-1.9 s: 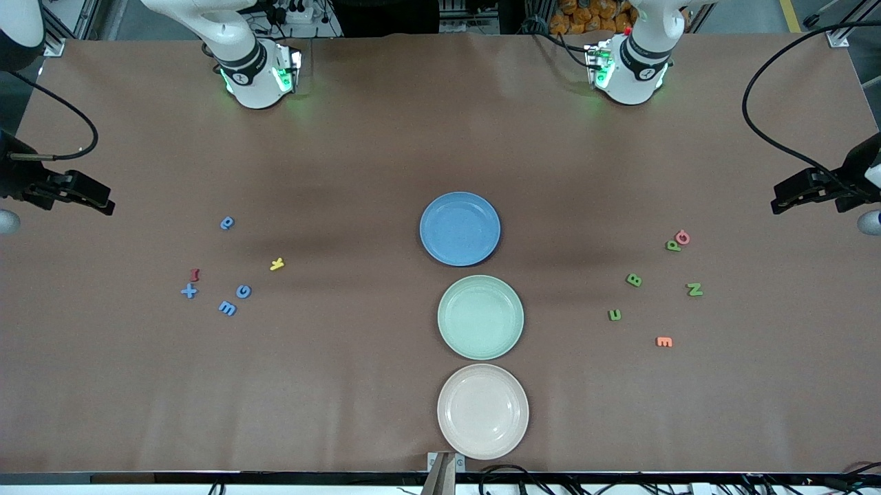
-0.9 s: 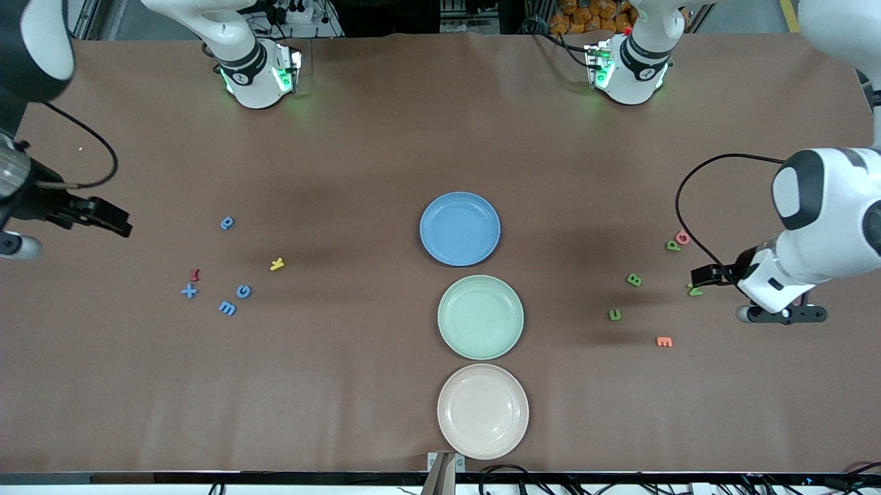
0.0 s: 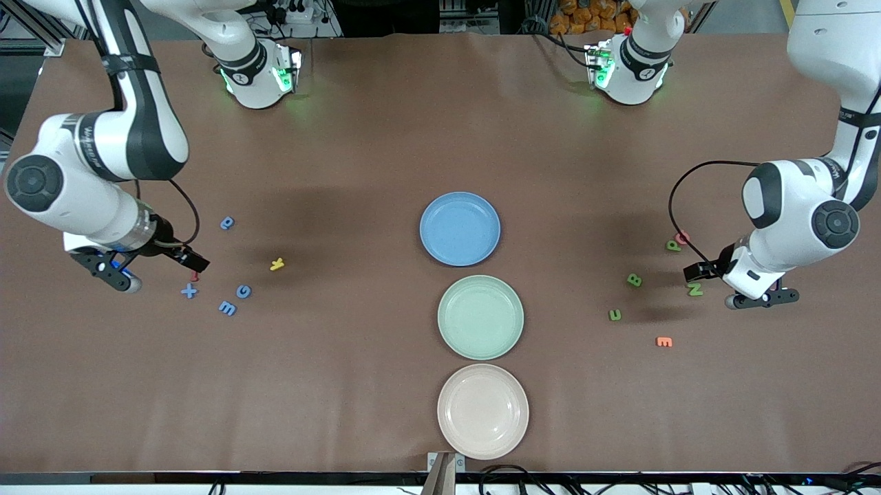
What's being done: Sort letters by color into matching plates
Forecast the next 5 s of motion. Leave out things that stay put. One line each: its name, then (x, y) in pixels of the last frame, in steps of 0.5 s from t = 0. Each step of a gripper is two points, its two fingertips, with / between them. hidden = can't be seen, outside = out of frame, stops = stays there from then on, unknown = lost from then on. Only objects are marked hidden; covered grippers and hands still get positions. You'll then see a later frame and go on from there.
green letter N: (694, 289) (694, 289) (694, 289) (694, 289) (695, 289) (696, 289) (697, 292) (685, 293) (663, 292) hidden hidden
robot's left gripper: (688, 279)/(722, 274) (687, 282)/(717, 277) (686, 287)/(713, 283) (686, 288)/(711, 285) (689, 289)/(709, 286) (691, 289)/(707, 286) (692, 290)/(705, 288) (684, 294)/(697, 293) (637, 286)/(652, 286) (577, 276)/(591, 276) (533, 282)/(548, 282)
robot's right gripper: (173, 242)/(205, 264) (204, 230)/(225, 257) (209, 222)/(229, 248) (205, 212)/(225, 236) (210, 206)/(231, 229) (214, 210)/(233, 232) (217, 213)/(232, 231) (218, 215)/(232, 233) (219, 218)/(232, 233) (222, 224)/(229, 231) (224, 227)/(231, 232)

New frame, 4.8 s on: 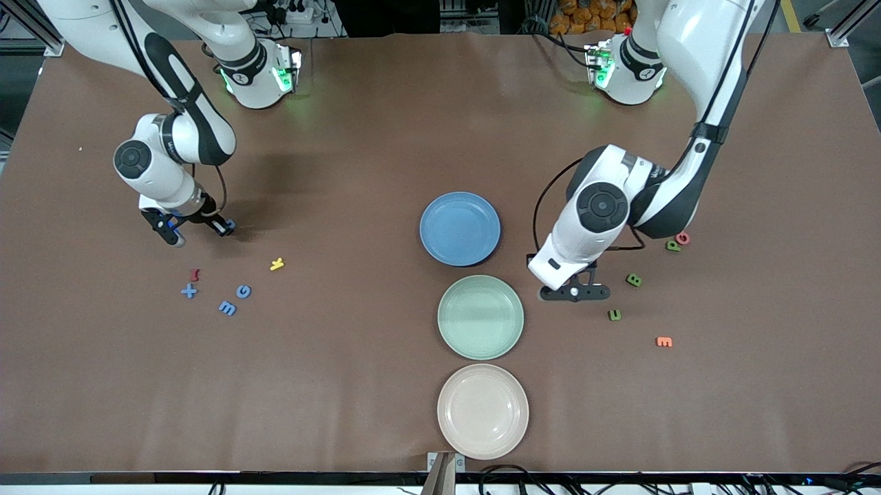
blue letter P: (229, 226) (264, 224) (300, 223) (322, 223) hidden hidden hidden hidden (440, 216) stops
robot's left gripper: (543, 274)/(558, 273) (508, 298)/(523, 298) (489, 300)/(502, 301) (492, 306)/(524, 308) (560, 304)/(601, 303) (632, 312)/(669, 304) (613, 319)/(645, 305) (609, 316)/(640, 304) (600, 312)/(630, 303) stops
robot's right gripper: (223, 225)/(228, 231) (229, 239)/(237, 243) (262, 245)/(272, 246) (324, 234)/(334, 233) (382, 224)/(392, 221) (426, 213)/(435, 209) (441, 215)/(450, 210) (421, 229)/(453, 216) (359, 265)/(397, 257) (277, 288)/(318, 289) (244, 286)/(281, 297)

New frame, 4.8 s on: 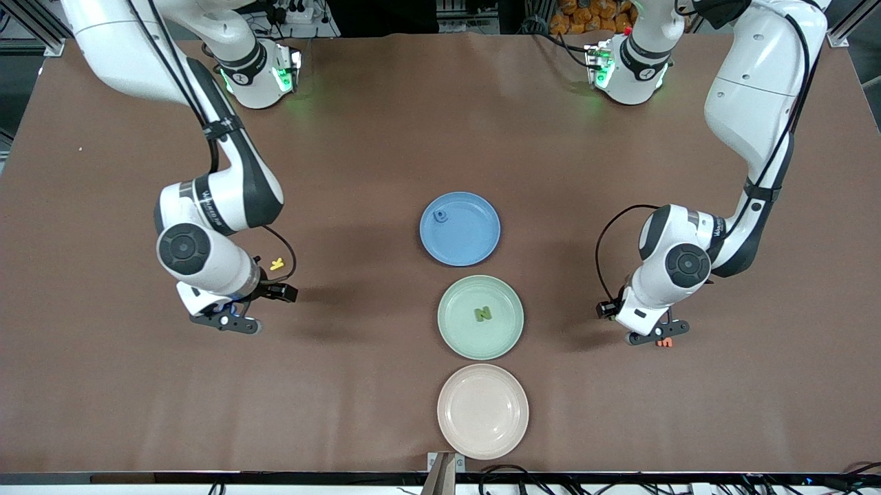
blue letter G: hidden (244, 292) (244, 292) (244, 292) (244, 292) (244, 292) (244, 292) (244, 292) (250, 292) (268, 290) (309, 283)
green letter U: (614, 315) (614, 315) (614, 315) hidden hidden hidden hidden hidden hidden (504, 307) (504, 307)
robot's left gripper: (604, 315)/(629, 308) (603, 316)/(625, 311) (608, 316)/(617, 314) (599, 317)/(609, 315) (555, 310)/(566, 309) (518, 301)/(529, 302) (491, 306)/(506, 307) (493, 316)/(531, 318) (553, 305)/(593, 314) (584, 275)/(622, 289) (605, 269)/(640, 284)
robot's right gripper: (248, 289)/(287, 297) (234, 274)/(266, 288) (224, 265)/(254, 281) (223, 272)/(250, 289) (226, 274)/(253, 291) (228, 278)/(255, 294) (232, 282)/(253, 296) (237, 287)/(248, 294) (239, 287)/(249, 294) (253, 289)/(265, 294) (295, 286)/(307, 289)

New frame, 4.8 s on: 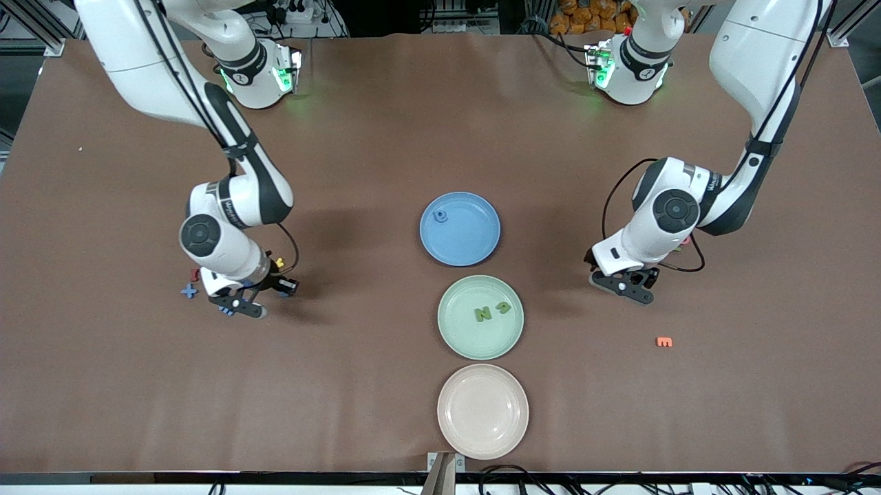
blue letter G: (290, 287) (348, 272) (409, 244) (461, 221) hidden hidden (456, 227) stops
green letter B: (633, 279) (633, 279) (633, 279) (633, 279) (633, 279) (631, 280) (628, 285) (626, 296) hidden hidden hidden
robot's left gripper: (594, 269)/(630, 284) (627, 268)/(661, 284) (616, 261)/(648, 279) (618, 262)/(649, 282) (618, 264)/(645, 281) (623, 272)/(638, 282) (623, 279)/(635, 286) (620, 292)/(632, 300) (560, 299)/(573, 306) (529, 303)/(542, 309) (508, 296)/(521, 301)
robot's right gripper: (280, 287)/(292, 291) (332, 273)/(345, 276) (386, 248)/(399, 251) (435, 228)/(449, 230) (444, 220)/(462, 223) (423, 233)/(458, 237) (361, 271)/(398, 279) (269, 304)/(305, 319) (210, 311)/(240, 332) (200, 305)/(226, 329) (211, 298)/(235, 319)

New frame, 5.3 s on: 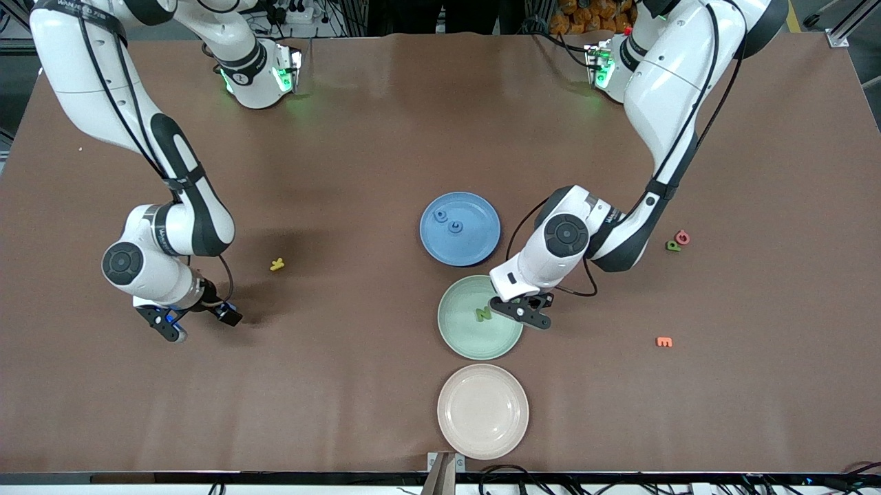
blue letter E: (227, 308) (227, 308) (227, 308) (241, 305) (297, 286) (361, 261) hidden hidden hidden hidden (438, 230)
robot's left gripper: (504, 299)/(517, 304) (492, 298)/(511, 303) (512, 298)/(550, 307) (610, 294)/(649, 306) (631, 263)/(667, 279) (659, 246)/(689, 271) (672, 246)/(693, 276) (668, 244)/(688, 274) (666, 241)/(686, 271) stops
robot's right gripper: (213, 296)/(237, 317) (220, 299)/(238, 314) (223, 303)/(234, 311) (231, 299)/(244, 306) (283, 290)/(298, 293) (343, 265)/(359, 265) (394, 246)/(410, 244) (427, 227)/(442, 224) (434, 222)/(449, 218) (426, 226)/(460, 216) (404, 250)/(440, 241)

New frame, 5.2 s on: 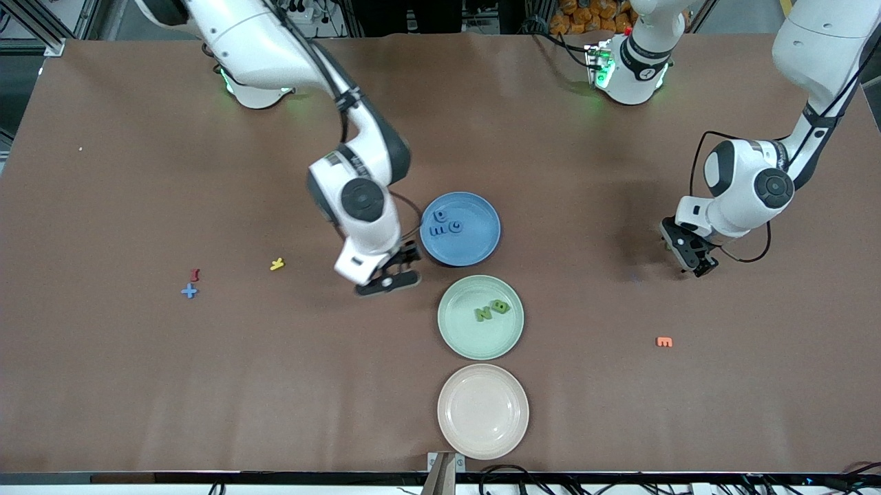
green letter P: (673, 246) (673, 246) (673, 246) (673, 246) (674, 248) (675, 252) (668, 261) (649, 274) hidden hidden hidden
robot's left gripper: (665, 240)/(684, 270) (667, 240)/(685, 270) (668, 240)/(685, 271) (668, 240)/(684, 271) (667, 241)/(682, 271) (673, 254)/(678, 264) (671, 260)/(675, 270) (644, 273)/(651, 282) (583, 284)/(592, 291) (533, 297)/(544, 301) (500, 301)/(511, 304)
robot's right gripper: (371, 272)/(408, 263) (281, 310)/(321, 303) (201, 324)/(243, 323) (157, 319)/(198, 325) (146, 300)/(180, 318) (142, 291)/(167, 315) (149, 279)/(173, 301) (160, 276)/(184, 297) (169, 281)/(193, 301) (177, 285)/(196, 300) (183, 290)/(192, 297)

